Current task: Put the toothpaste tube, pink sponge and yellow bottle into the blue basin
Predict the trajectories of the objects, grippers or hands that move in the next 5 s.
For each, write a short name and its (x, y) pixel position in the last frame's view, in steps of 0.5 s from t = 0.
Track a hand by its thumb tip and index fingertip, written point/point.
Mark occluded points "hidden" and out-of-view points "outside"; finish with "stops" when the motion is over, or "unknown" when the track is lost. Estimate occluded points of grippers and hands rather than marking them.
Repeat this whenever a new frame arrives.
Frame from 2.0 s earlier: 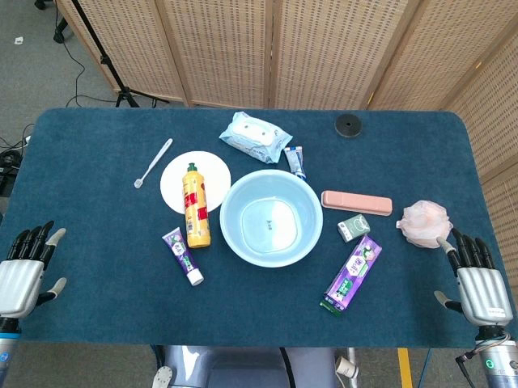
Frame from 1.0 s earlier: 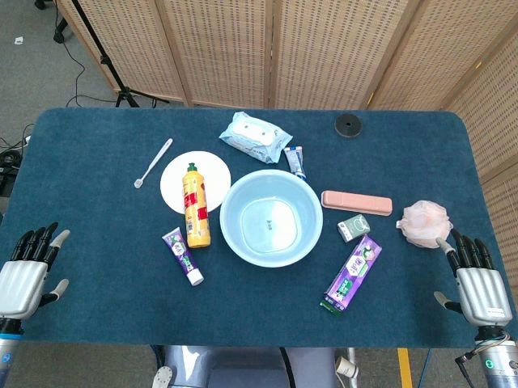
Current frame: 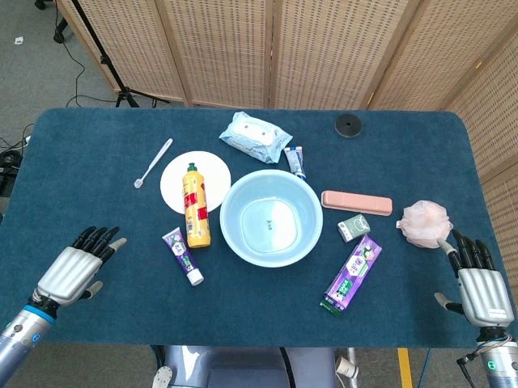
purple toothpaste tube: (183, 256) (183, 256) (183, 256) (183, 256) (179, 260) (180, 258) (178, 248) (198, 234) (249, 231) (261, 233) (274, 218)
left robot hand: (101, 284)/(125, 240) (125, 278)/(155, 242) (149, 280)/(179, 245) (162, 276)/(190, 250) (170, 271)/(192, 251) (174, 268)/(194, 250) (169, 260)/(192, 240) (189, 248)/(212, 227) (240, 246)/(264, 220) (255, 243)/(274, 203) (215, 242)/(240, 200)
right robot hand: (436, 294)/(439, 240) (438, 293)/(441, 239) (440, 292)/(444, 238) (441, 292)/(446, 237) (442, 292)/(448, 237) (443, 292)/(448, 237) (443, 292)/(448, 237) (443, 292)/(450, 237) (449, 290)/(460, 234) (452, 289)/(463, 233) (449, 290)/(459, 234)

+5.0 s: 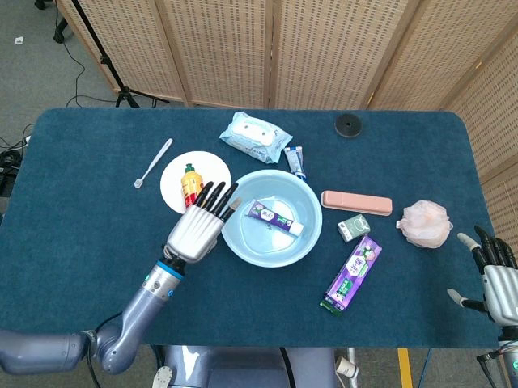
pink bath sponge: (425, 224) (425, 224) (425, 224) (425, 224) (425, 224) (426, 228) (428, 238) (416, 235) (366, 227) (307, 232) (280, 236)
left robot hand: (215, 242)/(240, 200) (147, 275)/(167, 224) (116, 300)/(127, 246) (114, 305)/(124, 252) (117, 305)/(126, 252) (119, 305)/(128, 253) (118, 304)/(126, 251) (116, 304)/(125, 251) (120, 309)/(130, 256) stops
right robot hand: (449, 290)/(459, 234) (439, 293)/(444, 238) (416, 287)/(420, 240) (402, 261)/(398, 210) (419, 238)/(412, 191) (426, 241)/(422, 203) (427, 249)/(424, 220) (416, 247)/(410, 217) (365, 241)/(355, 209) (302, 244)/(291, 215) (273, 247)/(264, 213)

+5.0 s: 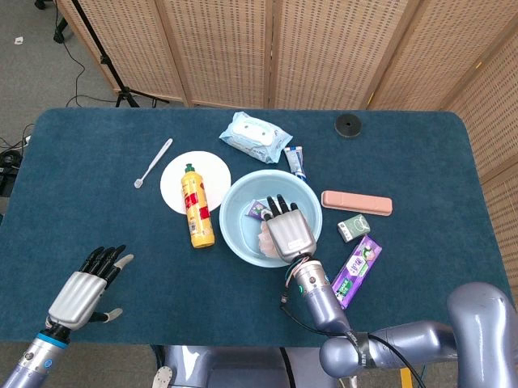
pink bath sponge: (280, 236) (261, 227) stops
yellow bottle: (197, 208) (197, 208) (197, 208) (197, 208) (197, 208) (197, 208) (197, 208) (199, 207) (206, 206) stops
left robot hand: (121, 310)/(132, 256) (121, 310)/(132, 256) (125, 310)/(136, 257) (129, 304)/(142, 255) (135, 283)/(154, 243) (142, 256)/(168, 221) (149, 235)/(178, 203) (163, 220)/(190, 189) (180, 217)/(208, 186) (189, 217)/(218, 187) (194, 216)/(218, 188)
right robot hand: (273, 247)/(264, 213) (299, 239)/(288, 191) (369, 268)/(361, 209) (405, 297)/(405, 238) (412, 299)/(415, 241) (414, 298)/(417, 240) (419, 295)/(424, 237) (428, 290)/(436, 232) (432, 288)/(443, 231) stops

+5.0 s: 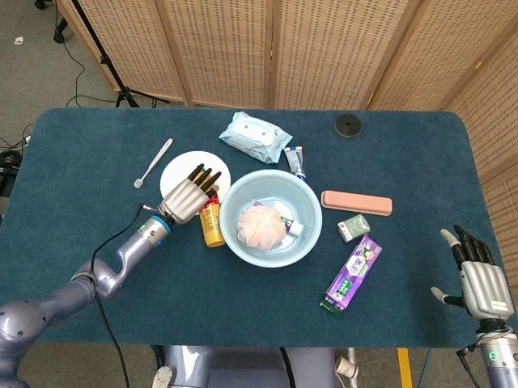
yellow bottle: (209, 208) (205, 214) (194, 207) (171, 192) (189, 196) (248, 221) (245, 217) (244, 213) stops
left robot hand: (194, 216)/(218, 188) (197, 216)/(215, 196) (184, 211)/(202, 188) (160, 193)/(177, 169) (176, 196)/(195, 171) (237, 225)/(257, 200) (235, 224)/(254, 196) (226, 219)/(243, 177) (186, 219)/(203, 175) (129, 255)/(140, 205) (107, 281)/(110, 228)
right robot hand: (432, 289)/(442, 230) (432, 289)/(442, 230) (430, 290)/(440, 232) (427, 293)/(435, 234) (427, 296)/(437, 235) (435, 295)/(449, 233) (440, 293)/(456, 231) (439, 293)/(455, 232) (437, 295)/(451, 233) (434, 296)/(443, 236) (431, 297)/(436, 238)

